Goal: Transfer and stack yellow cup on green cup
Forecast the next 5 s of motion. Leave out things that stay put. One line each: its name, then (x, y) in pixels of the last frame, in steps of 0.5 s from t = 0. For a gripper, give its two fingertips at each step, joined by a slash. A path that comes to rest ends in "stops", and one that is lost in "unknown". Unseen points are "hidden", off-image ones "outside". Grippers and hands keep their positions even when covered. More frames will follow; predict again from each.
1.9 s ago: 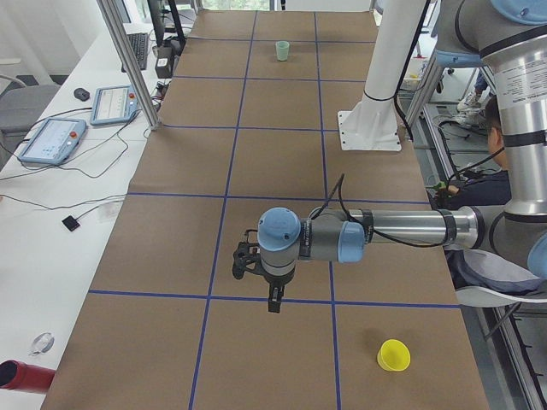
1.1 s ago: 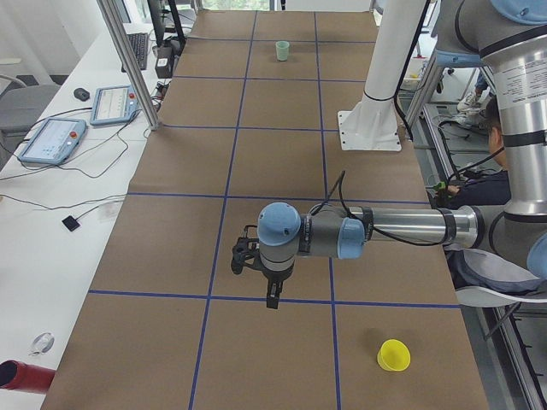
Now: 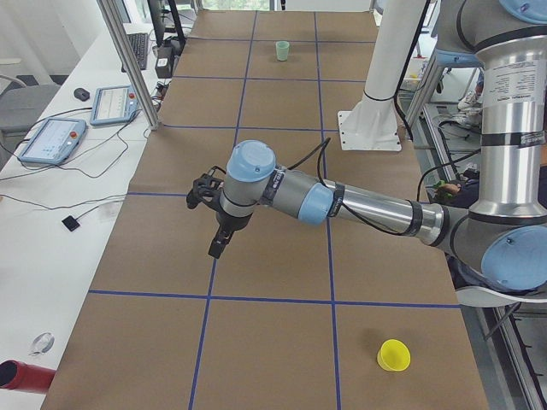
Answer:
robot's left gripper: (216, 254)/(232, 227) (212, 240)/(225, 213) (215, 240)/(217, 215) (232, 270)/(218, 251) (278, 294)/(249, 290) (318, 312)/(284, 323) (341, 316)/(315, 337) (357, 321)/(338, 346) (367, 326)/(354, 354) (377, 344)/(366, 373) (385, 345)/(377, 376)

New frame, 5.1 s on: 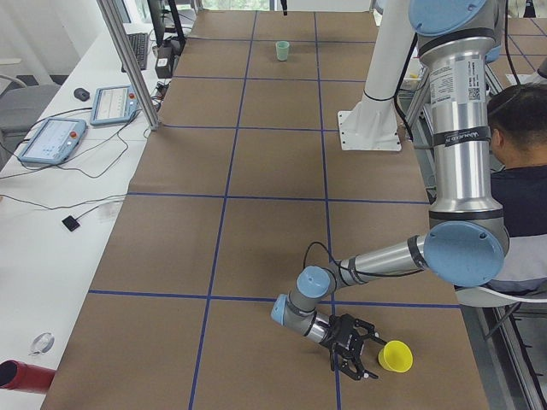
yellow cup: (395, 356) (396, 355) (397, 354) (397, 354) (397, 354) (397, 354) (400, 354) (405, 355) (418, 366) (424, 382) (418, 397)
robot's left gripper: (388, 346)/(380, 377) (391, 343)/(386, 375) (393, 339)/(389, 371) (399, 341)/(397, 374) (401, 341)/(399, 373) (403, 343)/(402, 372) (405, 345)/(404, 369) (412, 346)/(410, 371) (428, 354)/(425, 380) (440, 374)/(433, 401) (430, 402)/outside

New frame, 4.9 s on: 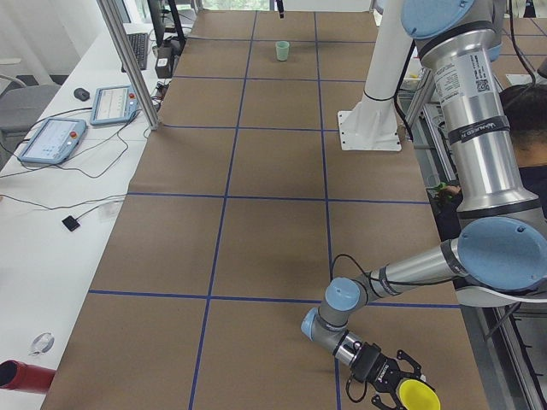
yellow cup: (418, 397) hidden hidden hidden hidden (222, 326) (196, 249) (208, 200) (234, 154) (255, 121) (261, 112)
robot's left gripper: (436, 393)/outside outside outside outside outside (213, 343)/(205, 316) (187, 265)/(190, 244) (208, 193)/(219, 180) (239, 141)/(255, 134) (252, 112)/(268, 107) (263, 100)/(279, 97)
robot's right gripper: (284, 19)/(282, 11) (284, 19)/(282, 11) (284, 19)/(282, 12) (285, 19)/(283, 12) (286, 19)/(284, 12) (286, 19)/(284, 12) (286, 19)/(284, 12) (280, 16)/(277, 9) (272, 11)/(267, 5) (259, 14)/(253, 9) (256, 32)/(249, 30)

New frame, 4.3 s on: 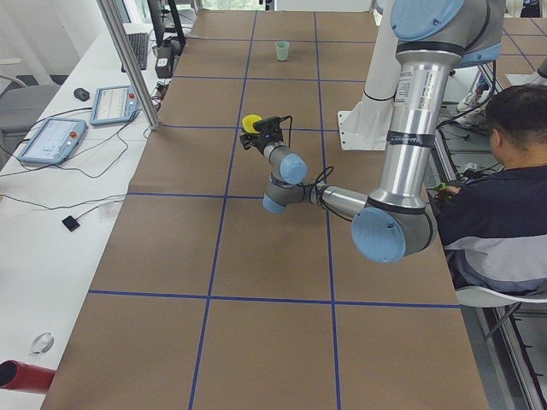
yellow cup: (252, 125) (259, 115) (266, 106) (272, 96) (275, 95) (277, 94) (278, 93) (277, 92) (276, 92) (274, 90) (261, 78)
robot's left gripper: (248, 122)/(265, 117) (259, 102)/(275, 98) (266, 100)/(281, 97) (269, 100)/(285, 97) (273, 99)/(288, 97) (274, 97)/(289, 96) (274, 97)/(289, 96) (274, 98)/(289, 96) (274, 96)/(289, 94) (270, 98)/(290, 96) (266, 99)/(286, 96)
robot's right gripper: (264, 12)/(258, 7) (255, 23)/(249, 20) (260, 47)/(254, 46) (271, 69)/(268, 68) (278, 77)/(277, 74) (279, 86)/(278, 82) (282, 93)/(281, 89) (282, 96)/(282, 93) (282, 95)/(282, 94) (277, 91)/(277, 91) (263, 76)/(263, 76)

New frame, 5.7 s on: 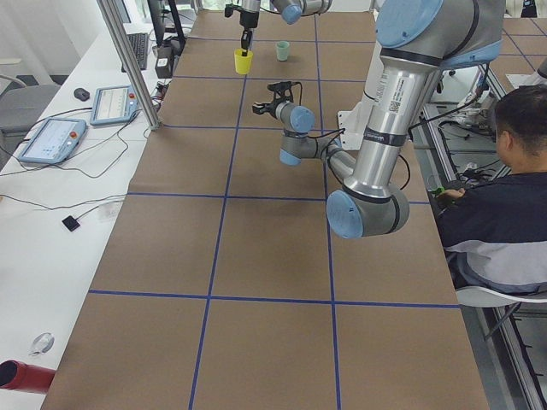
yellow cup: (243, 61) (239, 45) (242, 36) (247, 27) (256, 26) (266, 25) (272, 27) (277, 31) (282, 34) stops
robot's left gripper: (247, 113)/(266, 109) (226, 154)/(244, 149) (220, 199)/(238, 190) (216, 239)/(235, 225) (226, 274)/(244, 252) (243, 298)/(257, 271) (248, 300)/(261, 272) stops
robot's right gripper: (242, 51)/(242, 51) (240, 40)/(240, 39) (243, 30)/(243, 30) (249, 21)/(249, 21) (258, 18)/(258, 18) (270, 22)/(270, 22) (281, 27)/(281, 27) (283, 30)/(283, 30) stops

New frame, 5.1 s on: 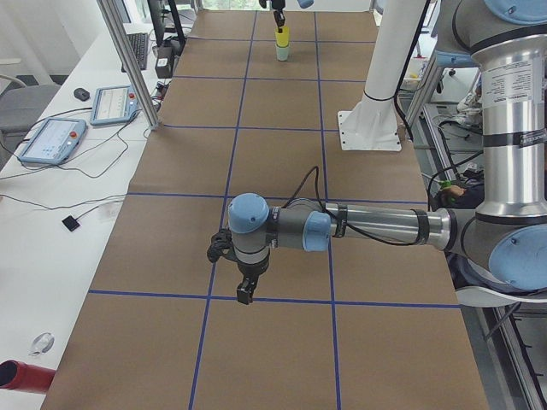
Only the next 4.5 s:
robot's left gripper: (249, 299)/(262, 272) (250, 300)/(263, 272) (251, 300)/(263, 272) (252, 302)/(264, 274) (252, 304)/(264, 275) (252, 304)/(264, 275) (253, 304)/(264, 275) (254, 305)/(260, 274) (254, 314)/(259, 282) (253, 312)/(259, 281)
robot's right gripper: (282, 34)/(282, 33) (282, 35)/(281, 33) (282, 34)/(277, 28) (277, 16)/(275, 9) (278, 7)/outside stops

